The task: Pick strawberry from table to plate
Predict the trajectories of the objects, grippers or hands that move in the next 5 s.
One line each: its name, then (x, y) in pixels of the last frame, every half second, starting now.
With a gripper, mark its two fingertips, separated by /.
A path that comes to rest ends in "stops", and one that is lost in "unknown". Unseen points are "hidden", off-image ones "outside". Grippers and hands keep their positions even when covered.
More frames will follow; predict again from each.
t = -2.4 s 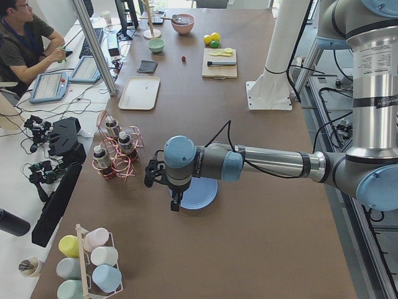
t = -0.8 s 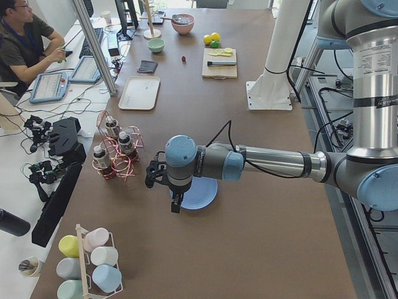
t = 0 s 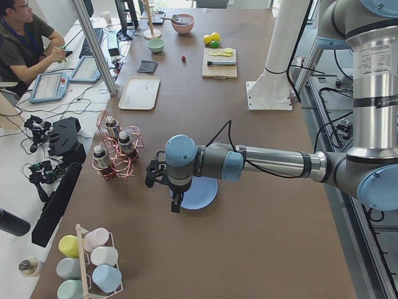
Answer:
blue plate: (193, 188) (193, 188) (193, 188) (193, 188) (193, 188) (193, 188) (193, 188) (192, 186) (191, 185) (189, 175) (189, 148)
robot's left gripper: (177, 208)/(182, 186) (179, 207)/(184, 185) (181, 211)/(185, 190) (178, 216)/(182, 196) (176, 219)/(180, 200) (180, 214)/(184, 197) (181, 213)/(187, 197) (181, 213)/(186, 199) (182, 211)/(185, 202) (182, 203)/(183, 202) (182, 168)/(182, 167)

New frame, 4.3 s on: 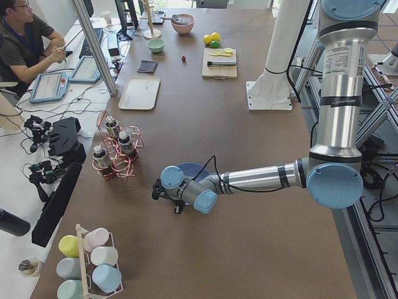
blue plate: (190, 184) (189, 157) (191, 133) (198, 111) (204, 91) stops
robot's left gripper: (183, 206)/(183, 204) (180, 185)/(180, 184) (190, 138)/(190, 137) (201, 108)/(200, 108) (207, 103)/(207, 102) (207, 103)/(207, 103) (207, 105)/(207, 100) (207, 108)/(206, 99) stops
robot's right gripper: (204, 6)/(203, 1) (205, 6)/(203, 1) (201, 7)/(199, 2) (194, 13)/(192, 8) (190, 26)/(189, 21) (187, 42)/(187, 37) (185, 53)/(185, 47) (184, 59)/(184, 52) (185, 60)/(184, 54) stops

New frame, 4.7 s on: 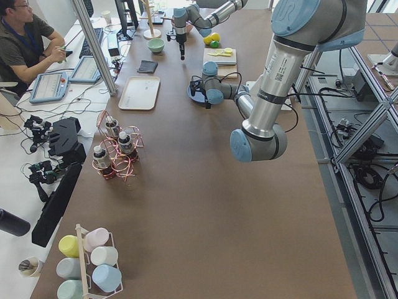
red strawberry: (182, 58) hidden hidden hidden hidden hidden hidden hidden (205, 91) stops
robot's left gripper: (207, 108)/(206, 98) (202, 110)/(201, 98) (194, 118)/(193, 106) (187, 125)/(187, 113) (186, 125)/(186, 113) (186, 125)/(186, 113) (186, 124)/(186, 113) (182, 123)/(182, 111) (171, 141)/(174, 126) (156, 181)/(163, 162) (156, 212)/(163, 190)
robot's right gripper: (184, 60)/(184, 57) (186, 63)/(186, 61) (199, 80)/(200, 78) (207, 90)/(207, 87) (206, 91)/(207, 89) (206, 92)/(206, 89) (205, 93)/(206, 88) (199, 83)/(200, 76) (187, 50)/(188, 45) (191, 21)/(189, 16) (195, 1)/outside

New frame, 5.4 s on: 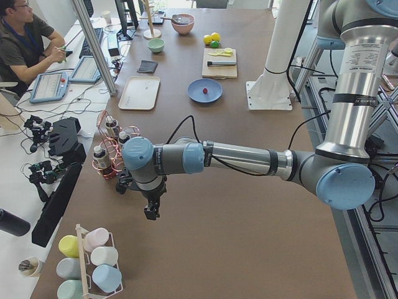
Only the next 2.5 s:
robot's left gripper: (157, 215)/(164, 193) (156, 216)/(163, 193) (157, 222)/(163, 198) (160, 228)/(166, 203) stops

